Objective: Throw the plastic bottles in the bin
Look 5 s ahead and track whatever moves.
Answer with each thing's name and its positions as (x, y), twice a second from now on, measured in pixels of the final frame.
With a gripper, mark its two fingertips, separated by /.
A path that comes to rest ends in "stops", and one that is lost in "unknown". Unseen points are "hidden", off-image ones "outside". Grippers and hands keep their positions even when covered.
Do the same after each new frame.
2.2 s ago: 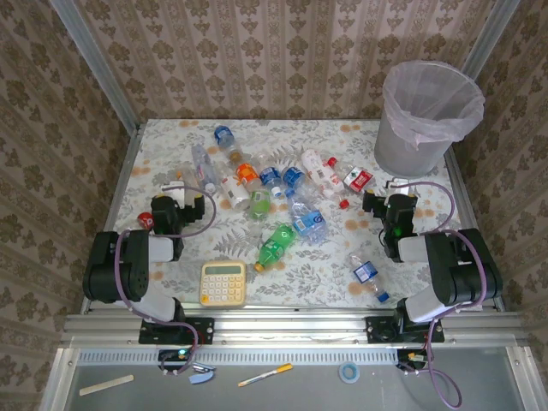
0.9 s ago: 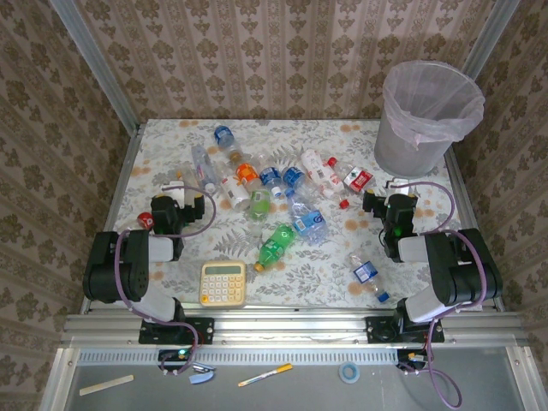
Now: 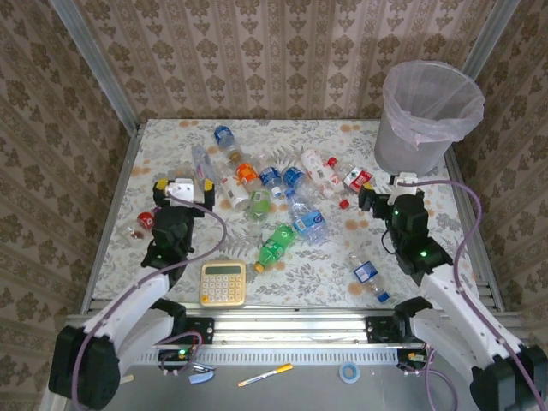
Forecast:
small bottle with blue cap and dark blue label: (367, 276) (367, 276) (367, 276) (366, 275) (365, 272) (361, 233) (384, 168) (413, 96) hidden hidden hidden
robot's left gripper: (169, 179)/(204, 180) (194, 187)/(227, 196) (193, 214)/(224, 225) (189, 221)/(220, 232) (188, 222)/(219, 232) (187, 223)/(219, 232) stops
robot's right gripper: (369, 184)/(403, 187) (343, 241)/(374, 242) (349, 258)/(382, 257) (347, 257)/(375, 257) (346, 257)/(365, 257) (341, 214)/(360, 217) (373, 131)/(393, 133) (396, 84)/(426, 77) outside (405, 68)/(445, 75) (383, 129)/(416, 136)

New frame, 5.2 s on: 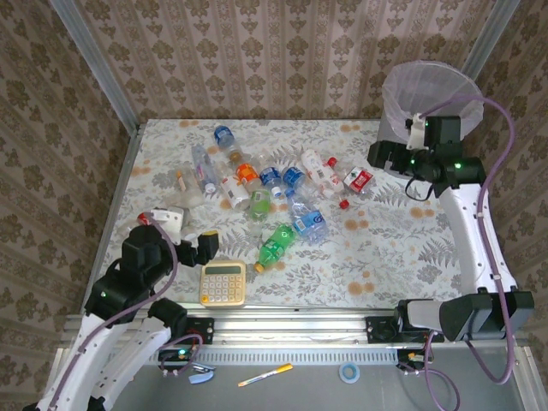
clear bottle with red cap and red label: (353, 176) (353, 176) (353, 176) (353, 176) (353, 176) (351, 176) hidden hidden hidden (366, 144) (398, 116)
robot's right gripper: (374, 153)/(405, 160) (349, 195)/(380, 193) (351, 213)/(376, 200) (352, 204)/(377, 190) (360, 201)/(383, 188) (354, 193)/(376, 179) (353, 188)/(370, 177) (362, 183)/(370, 178) (366, 184)/(372, 181) (364, 172)/(369, 170) (386, 140)/(392, 139)

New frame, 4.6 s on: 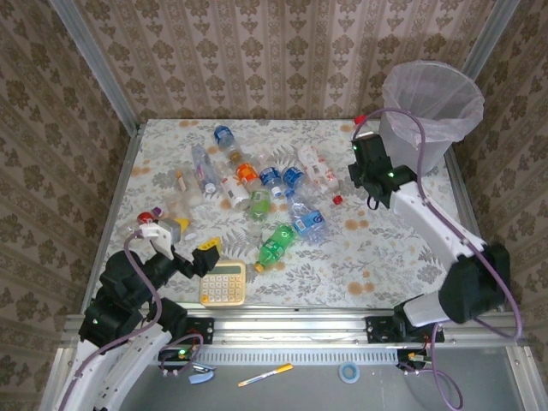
clear bottle with red cap and red label: (366, 144) (406, 109) (428, 95) (435, 54) (456, 65) (445, 91) hidden hidden hidden hidden hidden
robot's right gripper: (365, 167)/(370, 165) (394, 134)/(400, 133) (416, 119)/(423, 118) (433, 73)/(440, 74) (404, 111)/(437, 119) (409, 112)/(445, 120) (396, 132)/(430, 140) (376, 158)/(406, 165) (334, 203)/(361, 204) (314, 216)/(337, 216) (312, 222)/(333, 221)

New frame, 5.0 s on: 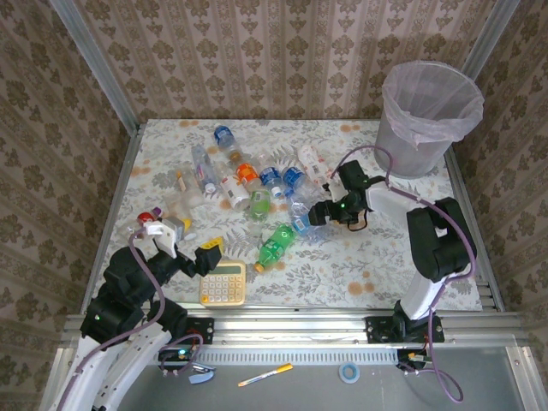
large clear bottle with light blue label: (307, 218) (305, 218) (304, 218) (308, 218) (316, 213) (328, 186) (365, 154) (397, 125) (426, 87) (442, 70) (441, 77)
robot's right gripper: (312, 222)/(333, 221) (306, 222)/(327, 220) (304, 222)/(319, 219) (313, 219)/(321, 217) (320, 215)/(327, 213) (335, 197)/(342, 195) (371, 172)/(378, 170) (400, 148)/(407, 147) (425, 113)/(434, 111) (448, 72)/(456, 72) (426, 102)/(457, 114)

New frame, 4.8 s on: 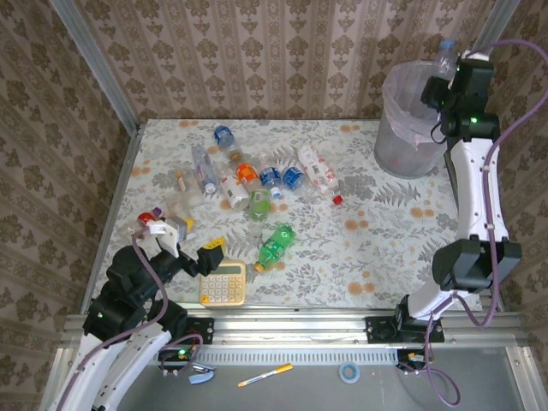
robot's right gripper: (436, 84)/(462, 92) (427, 97)/(462, 110) (413, 111)/(447, 123) (409, 118)/(442, 130) (402, 132)/(432, 145) (394, 148)/(422, 162) (383, 164)/(408, 177) (367, 176)/(392, 187) (339, 187)/(365, 193) (316, 188)/(342, 187) (305, 191)/(329, 185)

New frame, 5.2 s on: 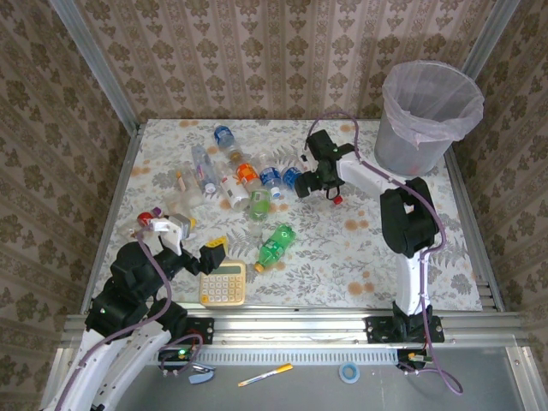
bottle with white cap and blue label: (297, 181) (297, 181) (297, 181) (297, 181) (306, 180) (327, 169) (361, 152) (401, 128) (426, 103) (430, 81) (426, 96)
robot's left gripper: (196, 221)/(224, 237) (196, 221)/(224, 237) (196, 221)/(224, 237) (196, 221)/(224, 237) (197, 221)/(224, 237) (195, 221)/(222, 238) (186, 222)/(214, 241) stops
robot's right gripper: (303, 191)/(327, 183) (297, 192)/(318, 183) (296, 195)/(314, 186) (299, 197)/(312, 191) (307, 199)/(321, 193) (323, 186)/(340, 180) (351, 175)/(371, 168) (386, 148)/(411, 143) (404, 122)/(433, 115) (410, 98)/(442, 92) (442, 59)/(471, 58)

